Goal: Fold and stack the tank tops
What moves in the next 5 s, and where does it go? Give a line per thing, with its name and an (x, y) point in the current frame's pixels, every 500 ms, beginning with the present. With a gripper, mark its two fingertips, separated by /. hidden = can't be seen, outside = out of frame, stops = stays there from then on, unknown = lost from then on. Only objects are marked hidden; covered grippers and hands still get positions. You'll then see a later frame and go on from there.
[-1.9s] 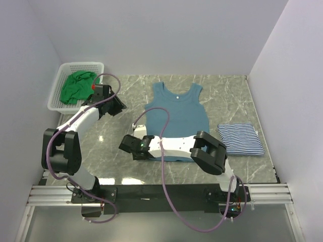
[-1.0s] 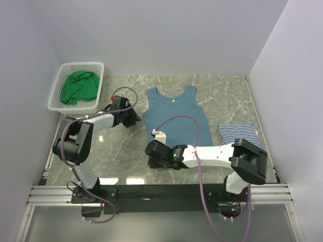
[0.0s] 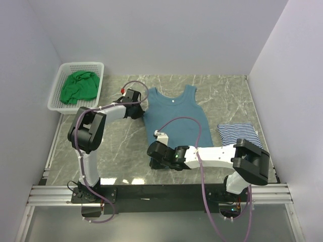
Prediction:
blue tank top: (179, 128) (161, 129) (155, 130) (158, 131) stops
robot's left gripper: (142, 116)/(143, 115) (121, 113)/(121, 113) (122, 108)/(122, 108) (139, 105)/(139, 105) (145, 109)/(145, 109) (143, 108)/(148, 106) (134, 102)/(135, 102) (129, 141)/(133, 139) (128, 158)/(133, 154) (132, 162)/(138, 158) (135, 162)/(135, 162)
robot's right gripper: (151, 165)/(151, 165) (126, 161)/(126, 161) (132, 160)/(132, 160) (145, 163)/(145, 163) (150, 164)/(150, 164) (153, 164)/(158, 165) (149, 149)/(154, 149) (144, 118)/(147, 118) (141, 112)/(146, 112) (143, 115)/(147, 115) (146, 114)/(146, 114)

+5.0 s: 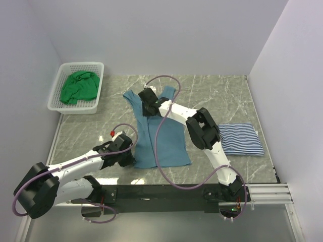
robot's left gripper: (135, 161)/(135, 161) (134, 162)/(134, 162) (131, 147)/(135, 145) (118, 102)/(118, 101) (120, 97)/(120, 96) (121, 101)/(121, 100) (126, 98)/(126, 98) (135, 94)/(135, 94) (140, 88)/(140, 88) (117, 73)/(117, 73) (117, 99)/(117, 99)
robot's right gripper: (146, 114)/(146, 114) (153, 113)/(153, 113) (149, 108)/(156, 109) (145, 131)/(152, 131) (136, 154)/(142, 152) (138, 165)/(143, 163) (143, 169)/(146, 168) (144, 169)/(147, 168) (145, 163)/(150, 162) (132, 105)/(139, 104) (130, 96)/(138, 95)

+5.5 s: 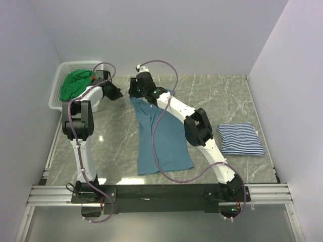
robot's left gripper: (122, 96)/(123, 96) (130, 95)/(131, 95) (125, 95)/(127, 94) (120, 96)/(123, 94) (127, 97)/(130, 96) (128, 96)/(130, 95) (127, 97)/(129, 97) (128, 100)/(130, 99) (129, 94)/(130, 94) (133, 89)/(133, 89) (137, 93)/(138, 93)
robot's right gripper: (129, 93)/(134, 92) (140, 101)/(143, 101) (138, 94)/(142, 94) (141, 97)/(145, 97) (146, 105)/(150, 105) (148, 111)/(151, 111) (148, 117)/(152, 117) (139, 125)/(142, 125) (139, 150)/(144, 149) (142, 161)/(146, 159) (140, 161)/(144, 160)

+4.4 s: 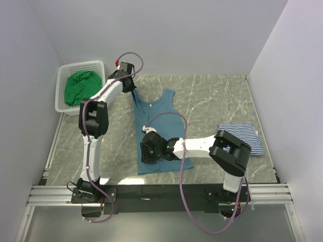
blue tank top: (161, 135) (161, 135) (161, 134) (161, 131) (160, 129) (159, 127) (159, 127) (159, 127) (156, 129) (153, 132) (152, 133)
robot's left gripper: (132, 90)/(132, 90) (137, 92)/(137, 92) (137, 91)/(143, 89) (138, 75)/(145, 72) (142, 90)/(149, 87) (135, 88)/(142, 85) (150, 129)/(154, 128) (143, 139)/(145, 138) (138, 138)/(139, 138) (131, 142)/(136, 141) (150, 149)/(156, 149)
robot's right gripper: (142, 161)/(146, 159) (141, 161)/(145, 160) (143, 157)/(150, 156) (159, 128)/(166, 130) (154, 125)/(161, 126) (157, 137)/(163, 138) (185, 109)/(191, 112) (180, 115)/(185, 118) (184, 120)/(184, 120) (187, 118)/(193, 120) (180, 121)/(186, 123)

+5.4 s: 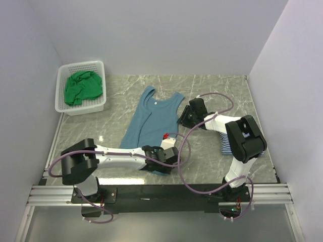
robot's left gripper: (162, 167)/(169, 169) (165, 170)/(166, 170) (168, 172)/(168, 172) (164, 170)/(164, 170) (147, 166)/(147, 166) (141, 165)/(141, 165) stops
robot's right gripper: (177, 122)/(182, 124) (176, 122)/(179, 124) (180, 123)/(180, 123) (179, 119)/(179, 119) (167, 116)/(167, 116) (159, 114)/(163, 115) (164, 111)/(171, 112) (165, 117)/(169, 117) (165, 118)/(170, 119) (165, 119)/(169, 119) (168, 121)/(172, 122)

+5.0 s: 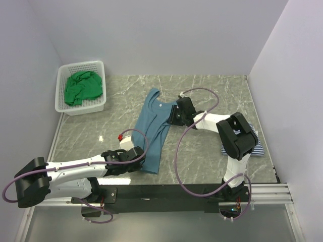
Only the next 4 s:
robot's left gripper: (140, 164)/(140, 164) (140, 165)/(140, 164) (139, 165)/(140, 165) (139, 165)/(139, 165) (138, 165)/(138, 165) (137, 164)/(138, 164) (138, 160)/(140, 160) (150, 160)/(150, 160) (150, 160)/(151, 160)
robot's right gripper: (168, 121)/(172, 122) (169, 120)/(171, 121) (168, 115)/(168, 115) (161, 111)/(161, 111) (158, 115)/(158, 115) (158, 112)/(161, 112) (162, 104)/(167, 104) (181, 107)/(183, 107) (180, 110)/(180, 110)

